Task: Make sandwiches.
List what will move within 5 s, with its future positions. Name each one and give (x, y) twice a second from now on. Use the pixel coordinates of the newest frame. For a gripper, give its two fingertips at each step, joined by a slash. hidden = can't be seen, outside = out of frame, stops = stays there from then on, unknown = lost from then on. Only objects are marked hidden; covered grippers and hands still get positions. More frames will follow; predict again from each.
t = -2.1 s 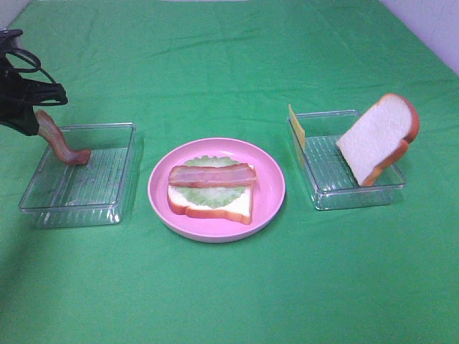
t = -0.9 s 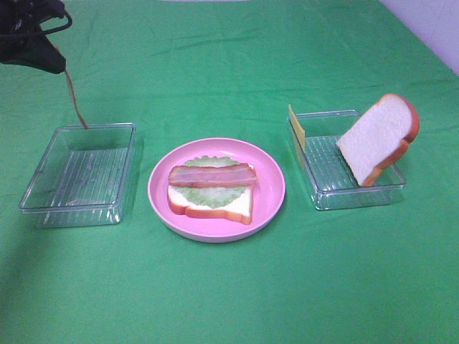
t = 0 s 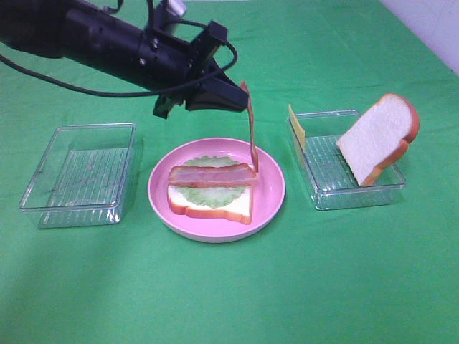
bacon strip: (252, 127) (230, 169) (219, 183) (209, 183) (205, 183) stops
left gripper: (245, 110)/(248, 105) (213, 150)/(217, 146) (196, 165)/(202, 162) (179, 152)/(205, 150) (134, 98)/(175, 98) outside outside outside outside outside outside

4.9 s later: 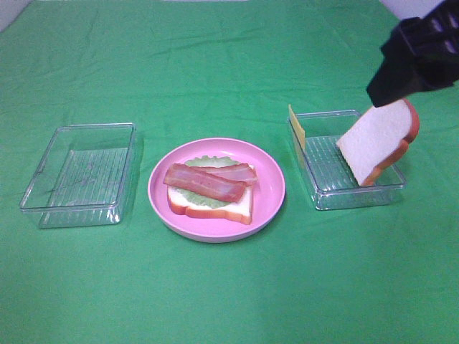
yellow cheese slice: (297, 131) (297, 131) (297, 131) (297, 131) (298, 132) (298, 130) (271, 133) (223, 142) (176, 151) (170, 168) (187, 179)
right gripper: (374, 106)/(429, 89) (295, 93)/(338, 80) (260, 106)/(296, 101) (269, 122)/(300, 118) (283, 131)/(300, 128) (291, 124)/(298, 123) (269, 123)/(273, 122) (224, 130)/(228, 130) (179, 137)/(184, 137) (174, 155)/(179, 156) (199, 168)/(204, 169)

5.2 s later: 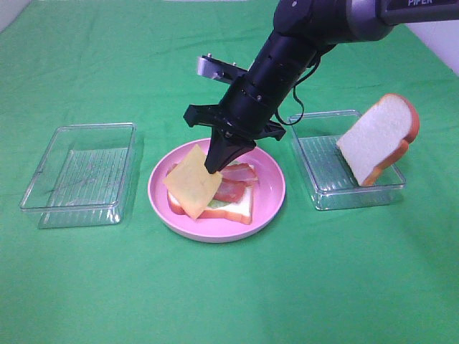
yellow cheese slice: (193, 181) (204, 173) (214, 167) (223, 172) stops
right gripper: (209, 171)/(214, 171) (222, 165)/(227, 165) (232, 157)/(238, 156) (224, 153)/(262, 148) (268, 112)/(315, 96) (385, 139)/(440, 122) outside outside outside outside outside

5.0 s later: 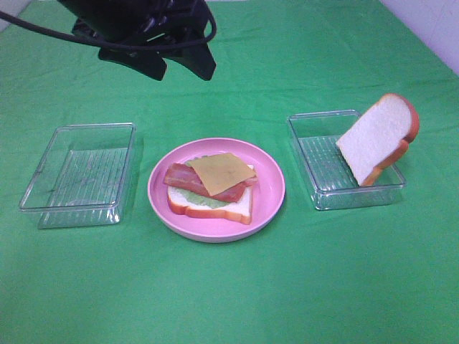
left gripper: (160, 80)/(209, 80) (117, 90)/(166, 97) (36, 109)/(85, 121) outside outside outside outside outside outside outside outside

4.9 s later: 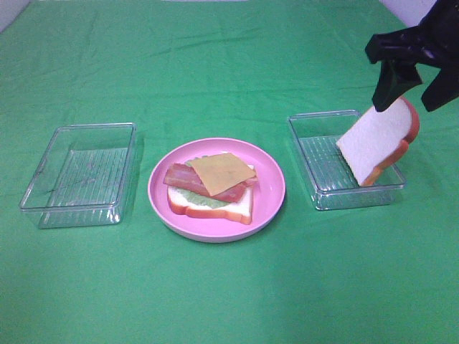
white bread slice: (379, 139) (379, 139) (379, 139) (374, 143) (369, 109) (303, 92) (258, 114) (221, 145) (190, 172) (197, 174) (202, 178)
right gripper: (378, 111)/(428, 111) (402, 97)/(454, 110) (384, 103)/(430, 115) (391, 120)/(413, 119) (389, 85)/(409, 85) (330, 67)/(346, 72) (286, 91)/(301, 98) (248, 124)/(263, 132) (216, 153)/(231, 162) (223, 151)/(246, 164) (262, 166)/(303, 174)

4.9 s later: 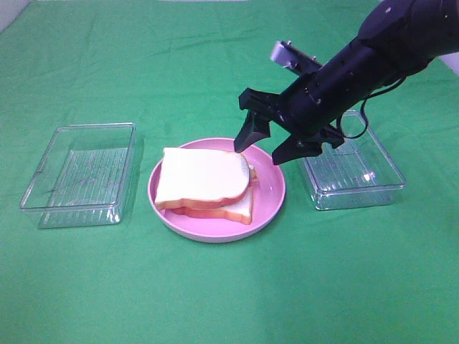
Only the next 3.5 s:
right gripper: (237, 152)/(275, 164) (332, 203)/(379, 203) (402, 240)/(455, 231) outside outside outside outside outside

